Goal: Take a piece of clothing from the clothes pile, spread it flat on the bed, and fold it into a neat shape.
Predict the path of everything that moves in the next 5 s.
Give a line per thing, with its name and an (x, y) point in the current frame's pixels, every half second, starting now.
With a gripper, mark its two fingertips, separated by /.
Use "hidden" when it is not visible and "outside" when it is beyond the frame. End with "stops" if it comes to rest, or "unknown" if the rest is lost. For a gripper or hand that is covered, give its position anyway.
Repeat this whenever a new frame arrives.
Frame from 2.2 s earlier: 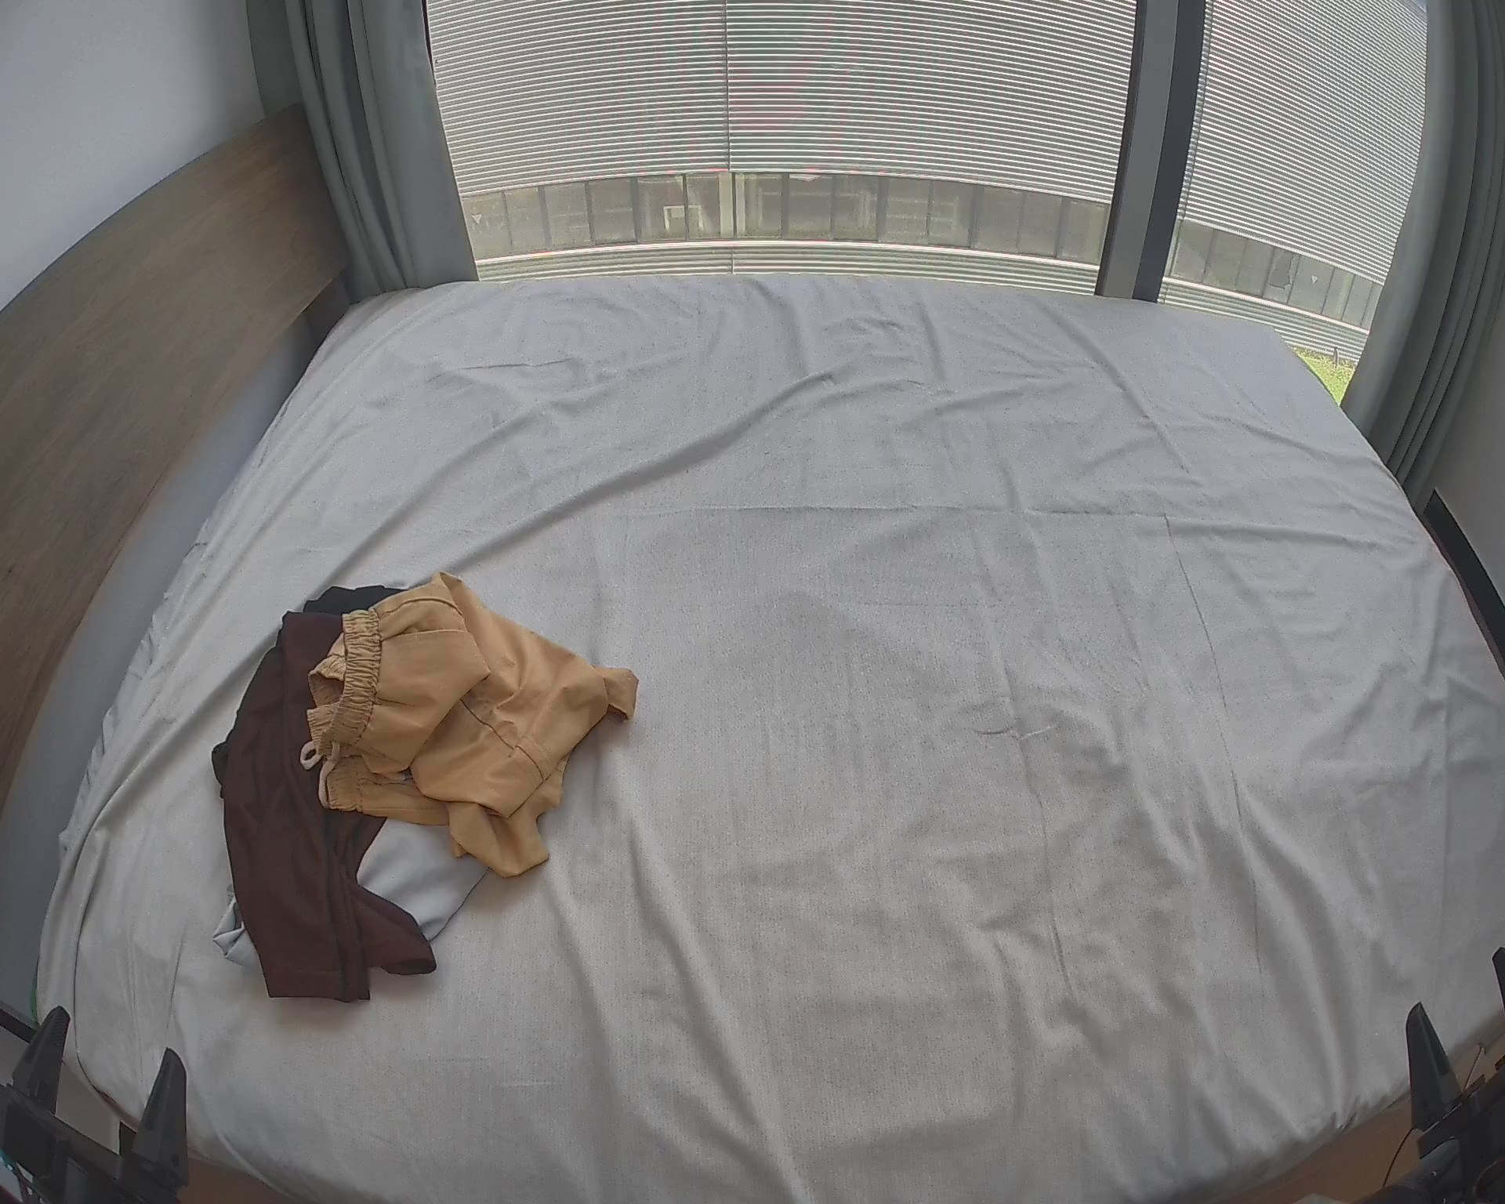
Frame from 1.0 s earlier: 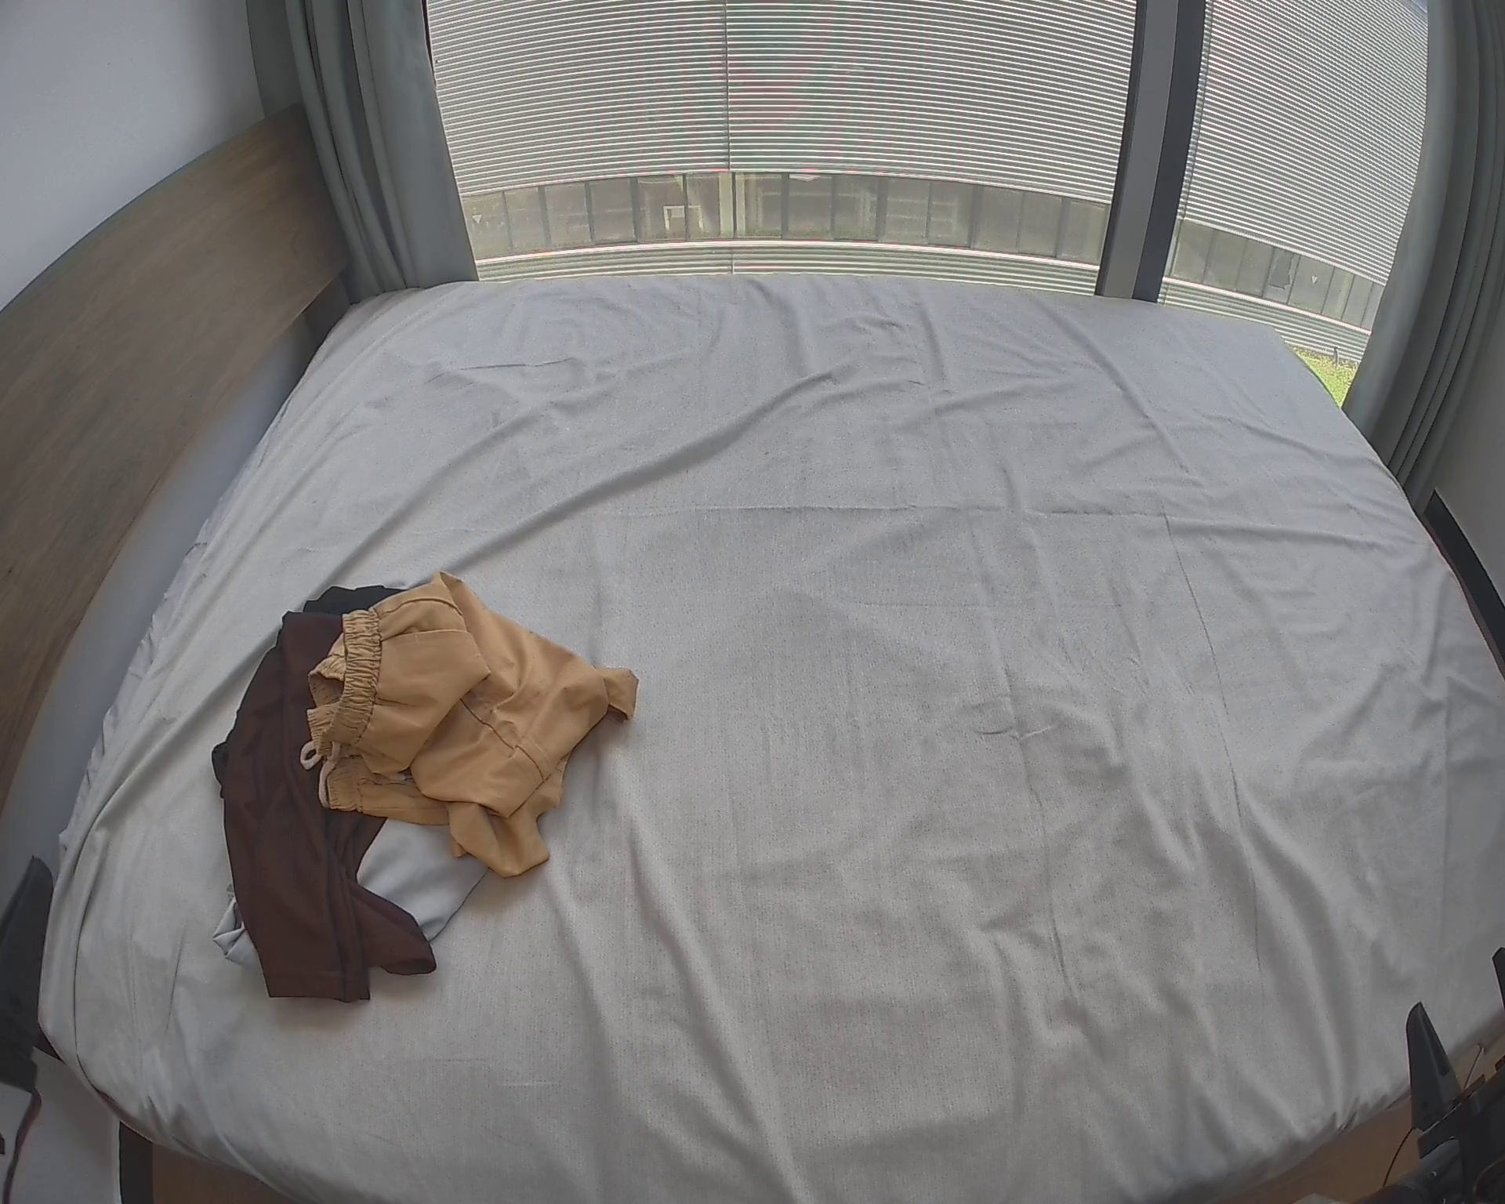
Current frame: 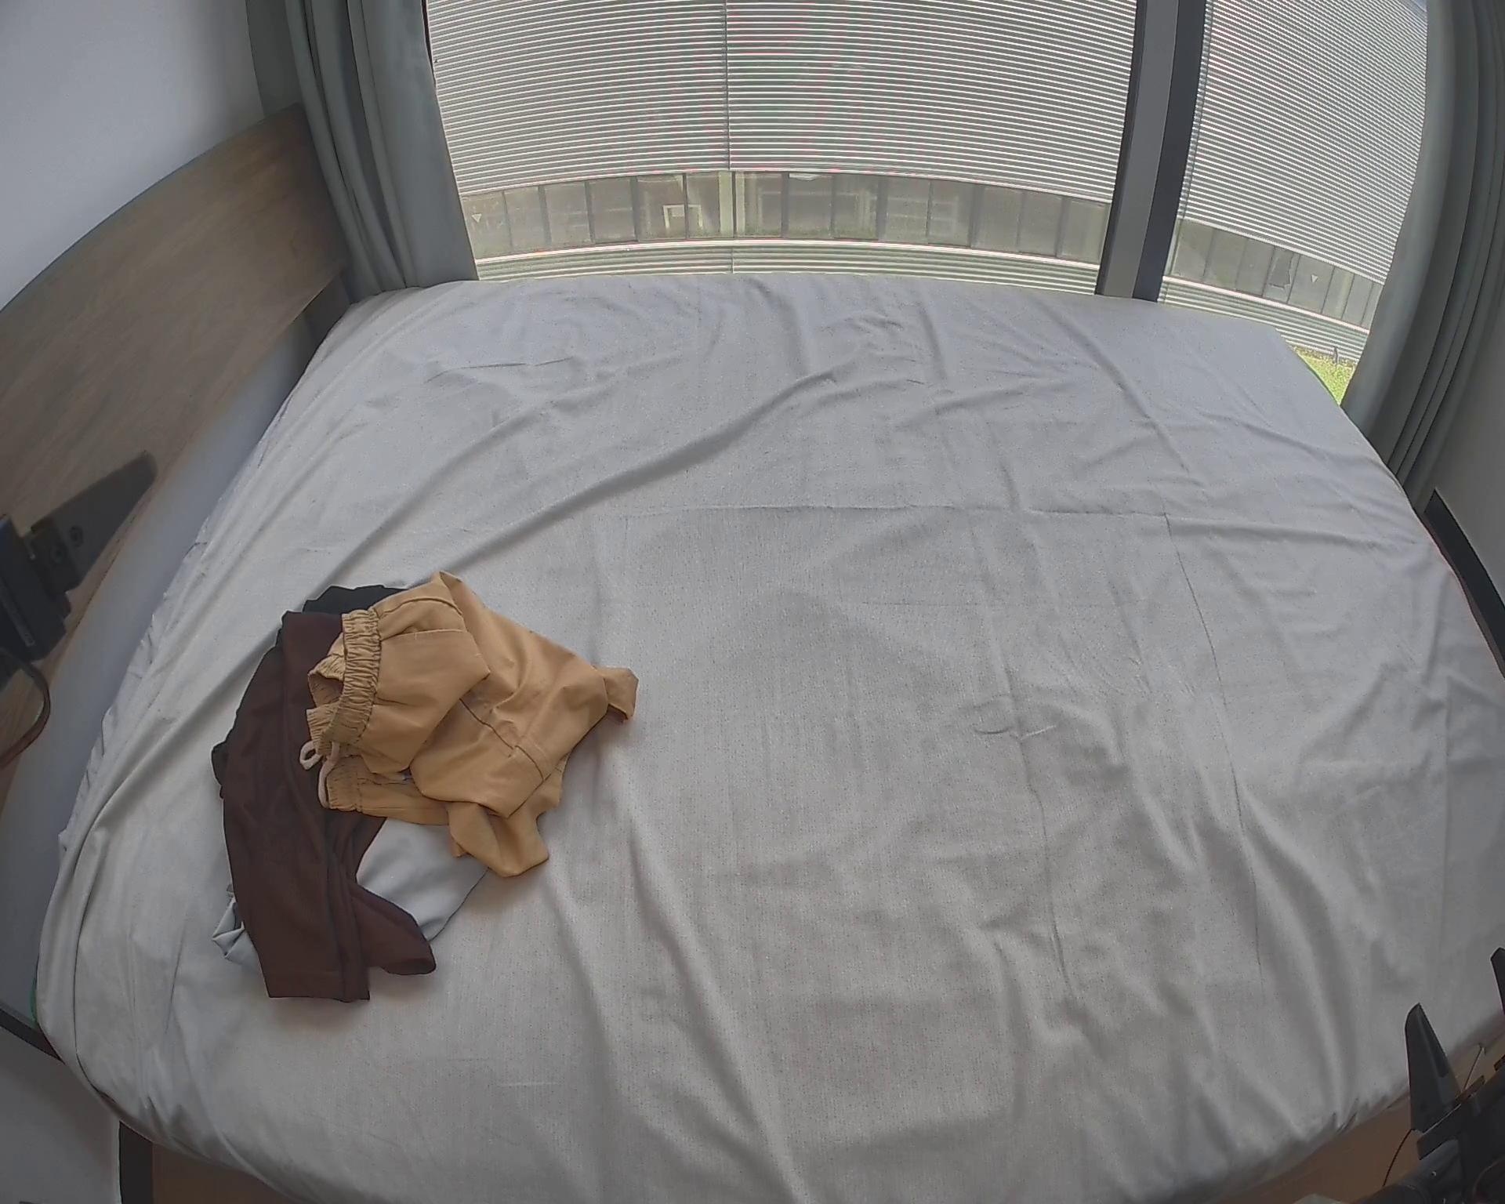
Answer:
tan drawstring shorts: (461, 717) (461, 717) (461, 717) (461, 717) (461, 717) (461, 717) (461, 717) (463, 715) (465, 711) (475, 693) (492, 680)
robot's left gripper: (64, 513)/(146, 460) (164, 566)/(249, 526) (222, 635)/(299, 591) (260, 647)/(332, 604) (293, 650)/(365, 607) (329, 652)/(398, 608) (361, 642)/(429, 596) (389, 628)/(409, 615) (399, 611)/(403, 608) (404, 553)/(407, 549) (421, 507)/(424, 503)

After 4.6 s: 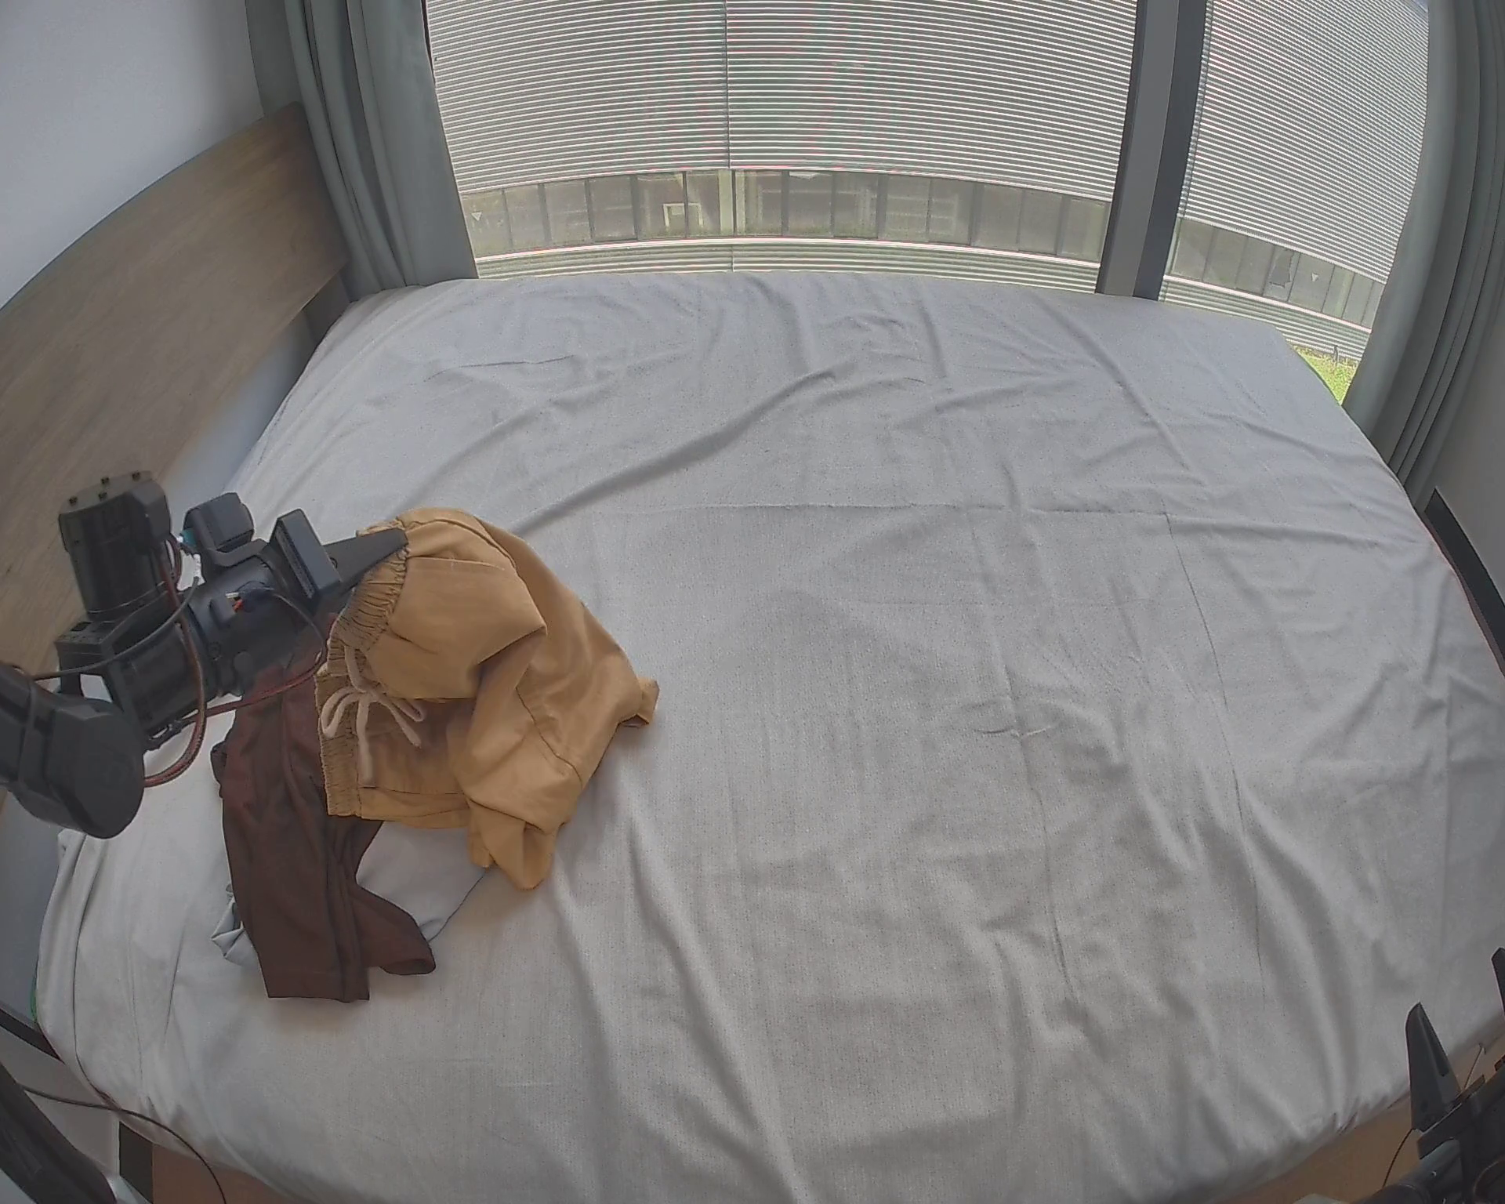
tan drawstring shorts: (477, 689) (496, 677) (515, 691) (557, 689) (646, 677) (737, 646) (771, 638) (763, 661) (752, 689) (749, 699) (742, 697)
robot's left gripper: (397, 541)/(400, 537) (429, 495)/(432, 491) (461, 516)/(462, 513) (537, 469)/(539, 465) (581, 378)/(581, 372) (707, 248)/(708, 241) (731, 222)/(733, 216) (712, 265)/(714, 260) (695, 360)/(698, 357) (681, 398)/(683, 395) (659, 390)/(662, 387)
robot's right gripper: (1423, 1000)/(1501, 948) (1422, 1000)/(1500, 948) (1423, 1000)/(1500, 948) (1423, 1000)/(1500, 948) (1423, 1000)/(1500, 948) (1423, 1000)/(1501, 948) (1423, 1000)/(1500, 948) (1423, 1000)/(1501, 948) (1422, 1001)/(1500, 948) (1423, 1000)/(1501, 948) outside

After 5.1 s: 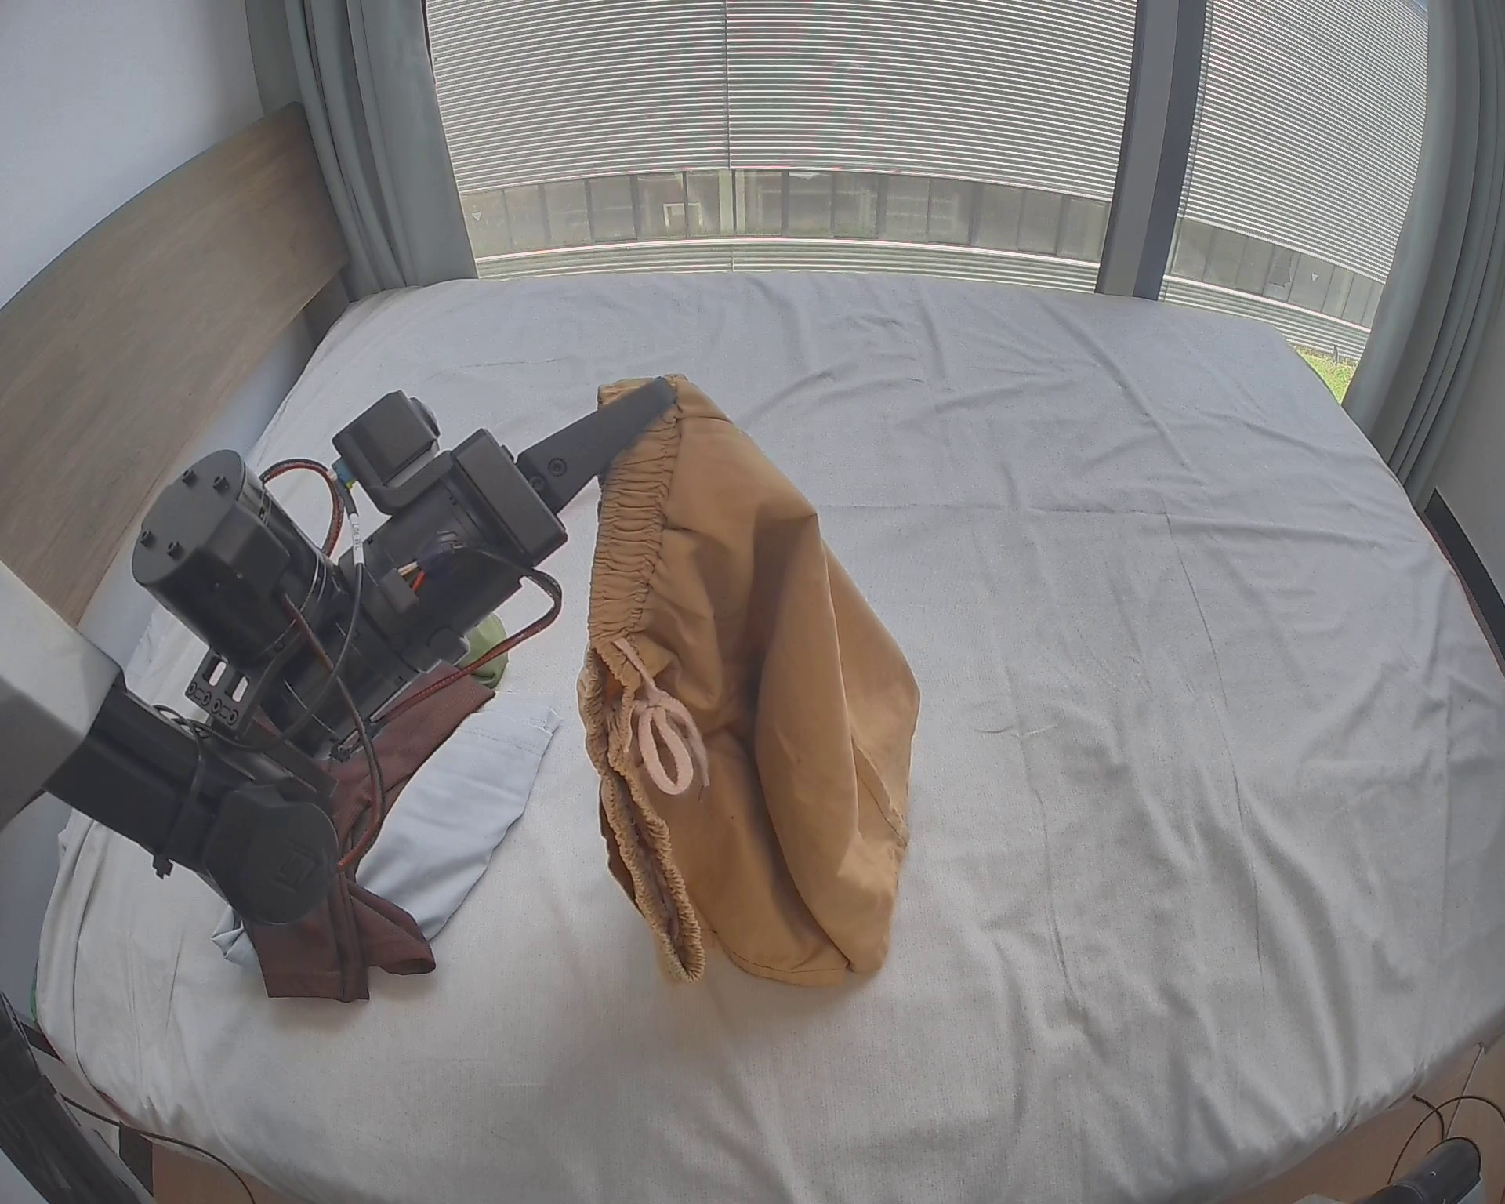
tan drawstring shorts: (741, 696) (731, 689) (730, 689) (726, 690) (711, 698) (695, 718) (692, 720) stops
robot's left gripper: (658, 390)/(661, 387) (638, 374)/(640, 371) (638, 373)/(641, 370) (626, 374)/(629, 371) (603, 392)/(606, 389) (600, 415)/(603, 413) (598, 415)/(601, 412) (593, 424)/(596, 422) (585, 424)/(588, 422) (579, 422)/(582, 419) (564, 432)/(567, 430)
robot's right gripper: outside outside (1347, 644)/(1371, 610) (1181, 693)/(1232, 688) (1035, 719)/(1101, 744) (951, 754)/(1018, 792) (911, 774)/(979, 817) (887, 798)/(950, 847) (852, 803)/(913, 854) (826, 790)/(889, 840) (846, 730)/(902, 788)

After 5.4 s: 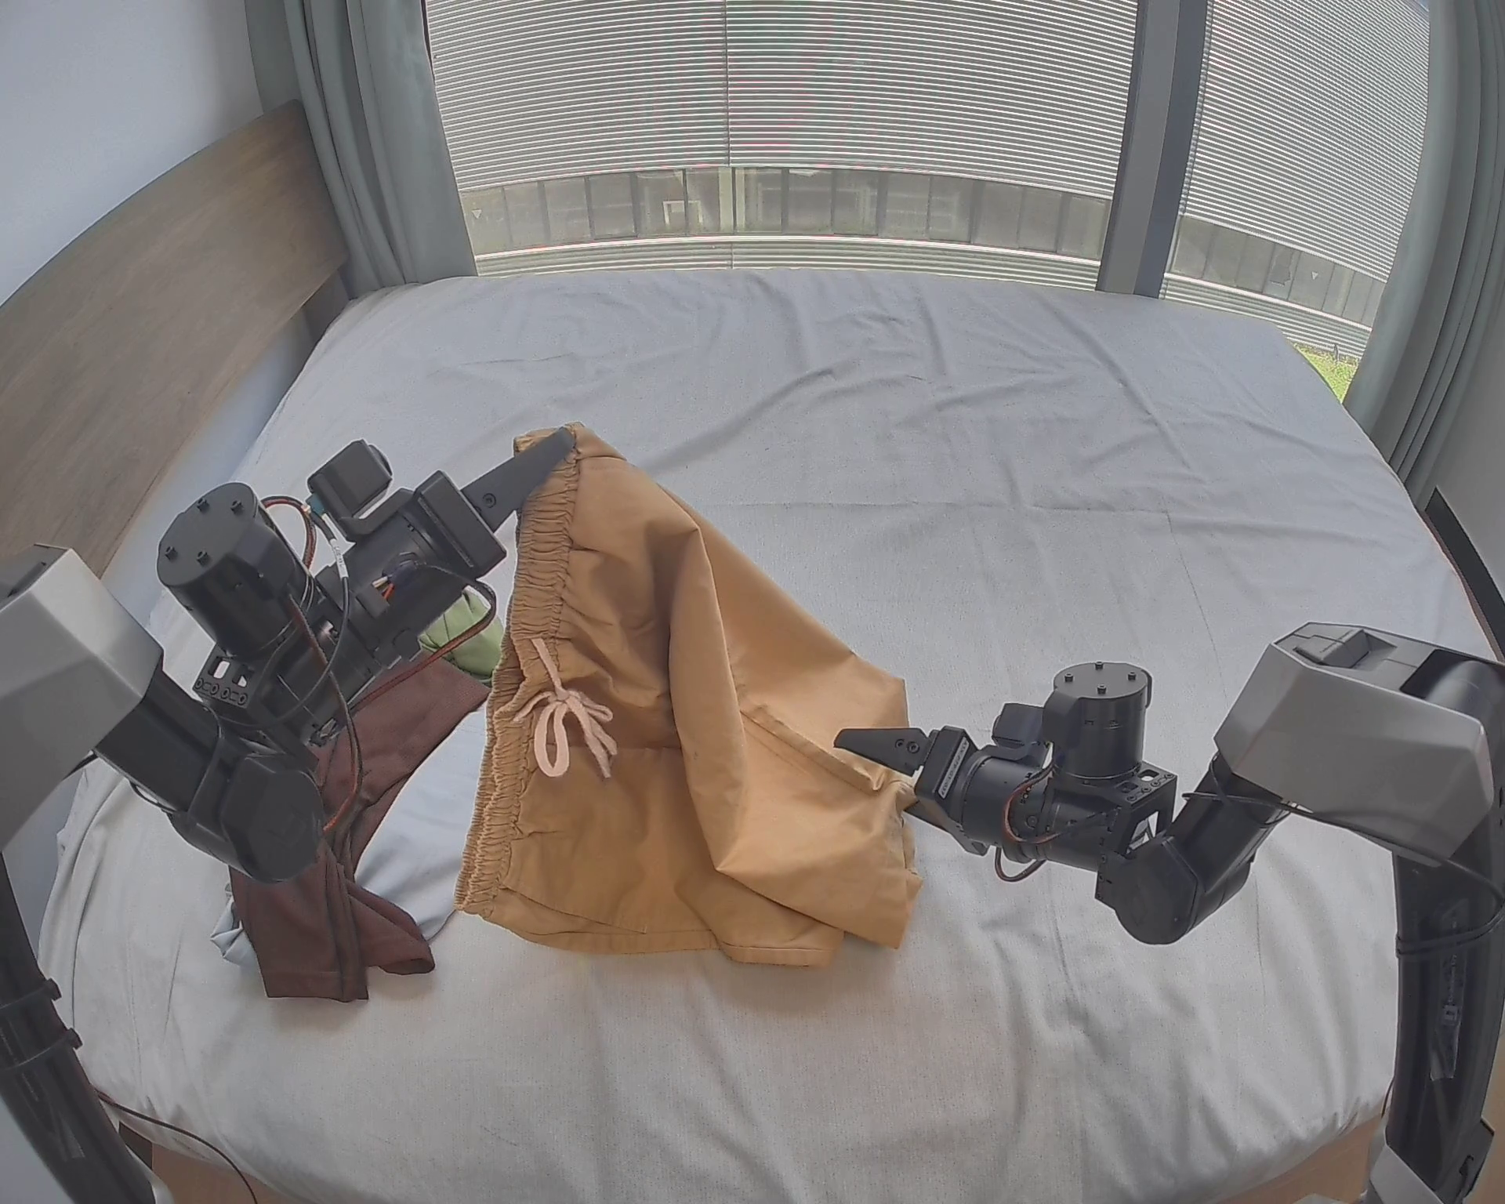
tan drawstring shorts: (682, 729) (687, 742) (693, 755) (694, 774) (695, 789) (696, 794) (696, 792) (696, 792) (696, 785) (724, 745) (747, 696)
robot's left gripper: (561, 439)/(564, 437) (561, 439)/(564, 437) (558, 488)/(560, 485) (555, 603)/(558, 601) (541, 630)/(544, 629) (542, 635)/(545, 634) (544, 635)/(547, 633) (544, 633)/(547, 631) (546, 622)/(549, 621) (549, 551)/(552, 550) (500, 444)/(501, 441)
robot's right gripper: (843, 731)/(898, 787) (872, 761)/(875, 764) (950, 743)/(953, 745) (999, 715)/(1002, 717) (967, 797)/(970, 798) (926, 792)/(963, 802) (903, 754)/(949, 775) (893, 760)/(928, 776) (918, 767)/(920, 768) (987, 645)/(989, 646) (1079, 552)/(1080, 554)

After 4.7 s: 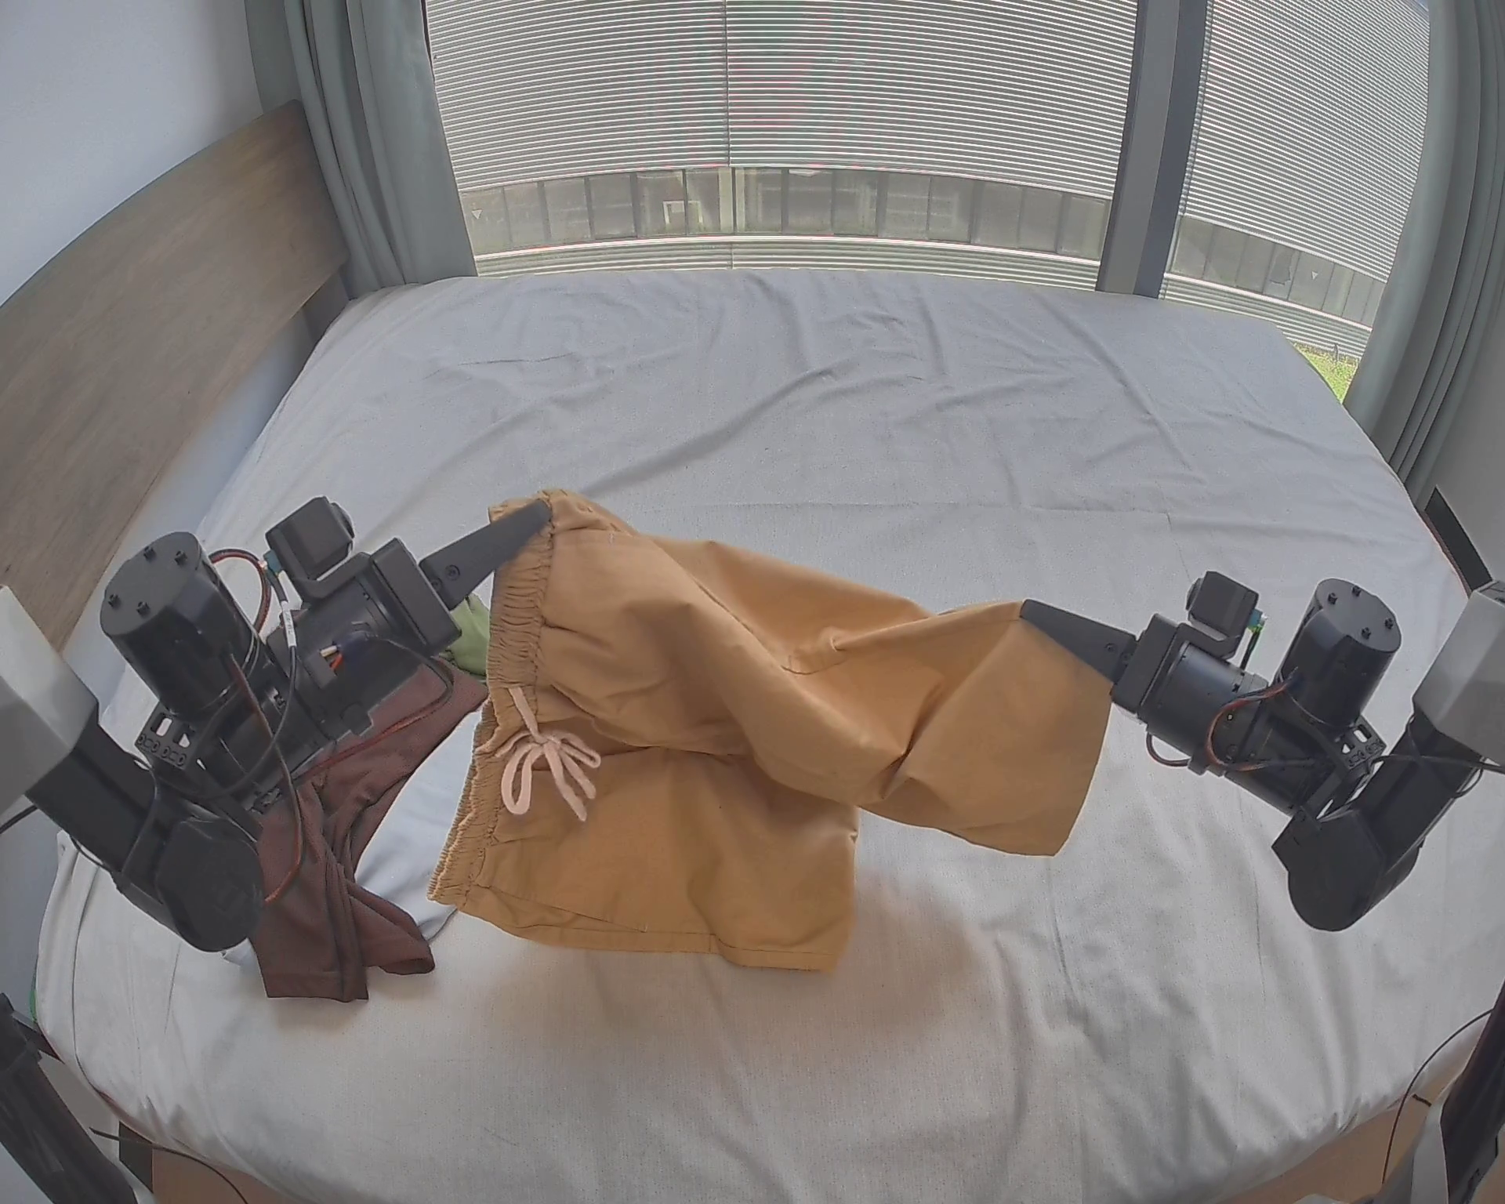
tan drawstring shorts: (734, 731) (754, 678) (786, 635) (810, 619) (826, 624) (808, 632) (787, 648) (784, 657) (782, 665) (781, 672) (774, 675)
robot's left gripper: (537, 510)/(540, 508) (490, 437)/(492, 434) (460, 428)/(461, 425) (446, 441)/(447, 437) (456, 486)/(458, 483) (432, 457)/(433, 454) (430, 466)/(431, 463) (448, 477)/(449, 474) (475, 477)/(477, 474) (499, 486)/(502, 484) (516, 488)/(519, 486)
robot's right gripper: (1029, 602)/(1030, 603) (1105, 525)/(1106, 527) (1188, 451)/(1188, 453) (1228, 412)/(1228, 415) (1245, 395)/(1245, 397) (1232, 423)/(1232, 425) (1205, 469)/(1205, 471) (1169, 480)/(1170, 482) (1127, 479)/(1129, 481) (1095, 486)/(1096, 487) (1071, 482)/(1073, 483)

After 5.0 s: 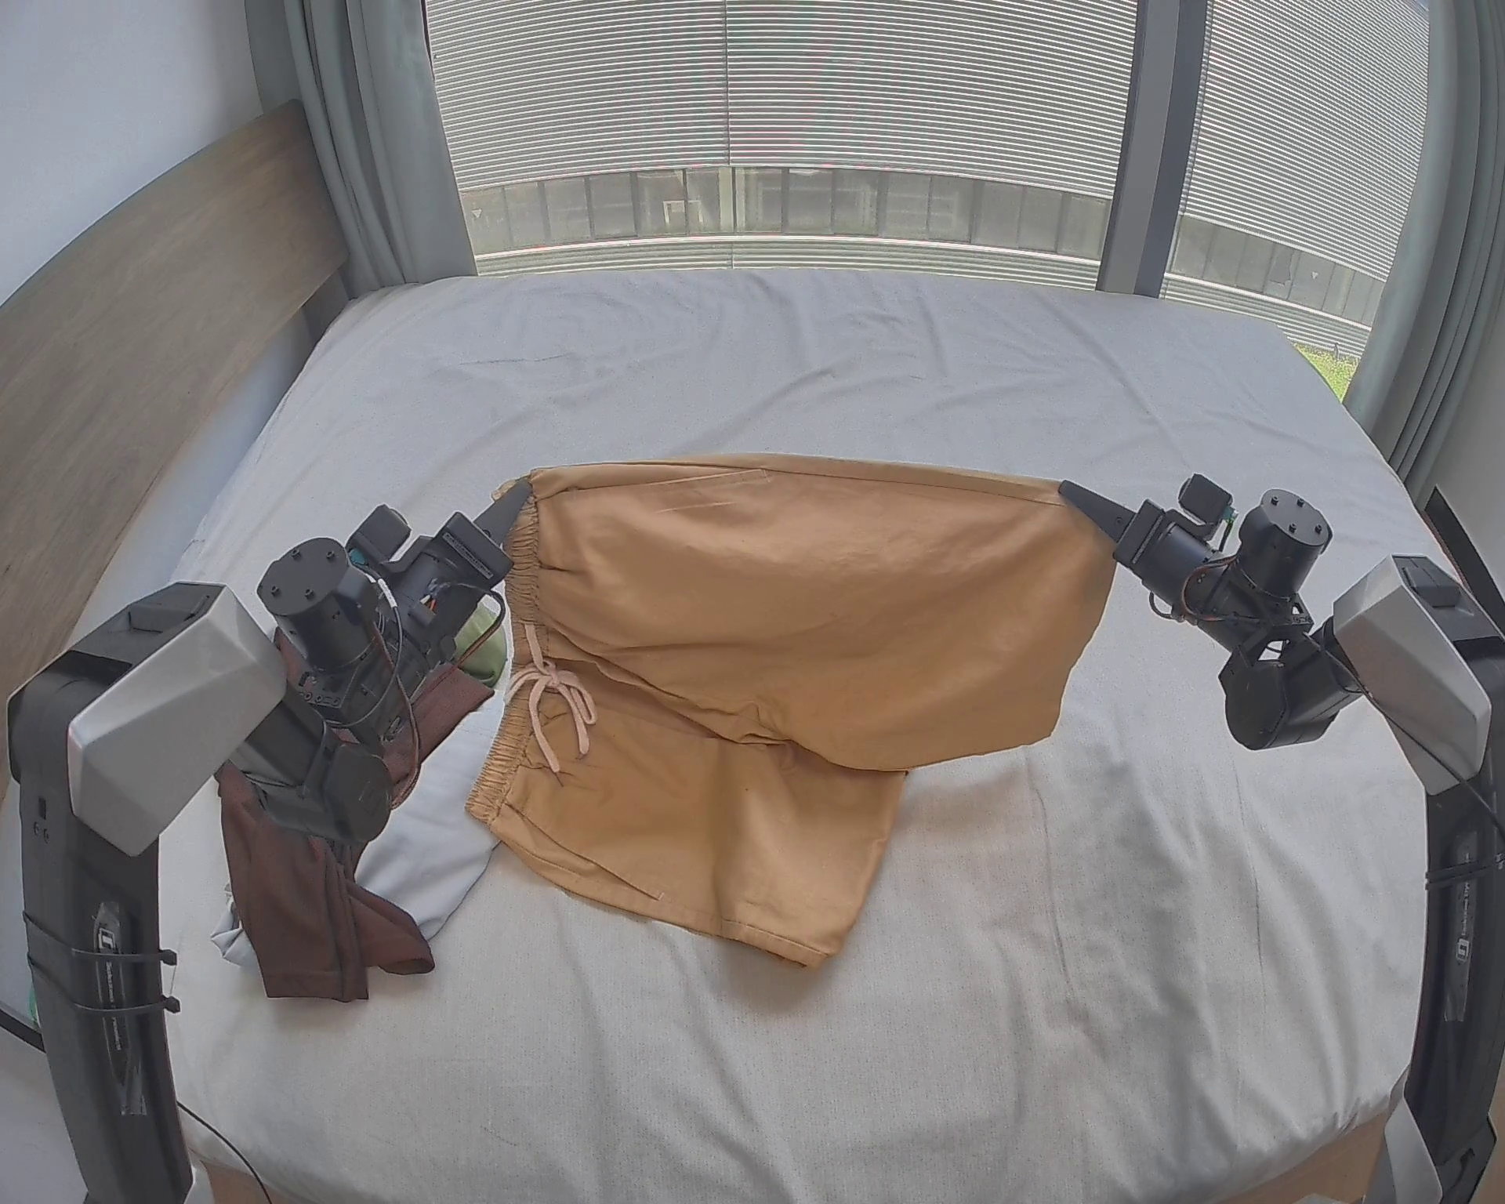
tan drawstring shorts: (774, 675) (771, 675) (757, 691) (749, 708) (740, 724) (731, 741) stops
robot's left gripper: (517, 489)/(519, 486) (520, 485)/(522, 482) (510, 496)/(535, 472) (507, 526)/(556, 477) (460, 564)/(516, 518) (450, 641)/(506, 602) (438, 697)/(498, 666) (449, 712)/(512, 683) stops
robot's right gripper: (1070, 482)/(1072, 483) (1060, 484)/(1061, 485) (1046, 466)/(1068, 484) (1033, 499)/(1069, 521) (991, 625)/(1033, 636) (921, 747)/(970, 747) (887, 788)/(939, 785) (865, 818)/(919, 816) (835, 826)/(887, 824) (866, 847)/(869, 847) (903, 862)/(906, 862)

